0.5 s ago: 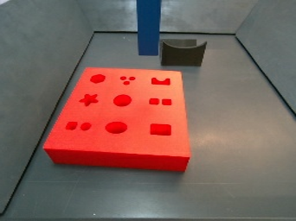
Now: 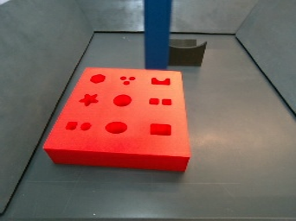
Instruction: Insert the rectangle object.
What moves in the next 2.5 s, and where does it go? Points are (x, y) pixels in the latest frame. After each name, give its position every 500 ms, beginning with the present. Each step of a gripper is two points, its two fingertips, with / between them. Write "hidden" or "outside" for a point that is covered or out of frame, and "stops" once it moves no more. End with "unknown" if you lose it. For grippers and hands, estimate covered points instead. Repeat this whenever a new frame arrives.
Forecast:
blue rectangular block: (158, 9) (183, 60) (170, 72) (170, 84) (169, 89) (168, 90)
robot gripper: outside (167, 30)/(208, 30) (155, 46)/(192, 46) (155, 60)/(191, 60) (155, 67)/(190, 68) (154, 68)/(189, 69)

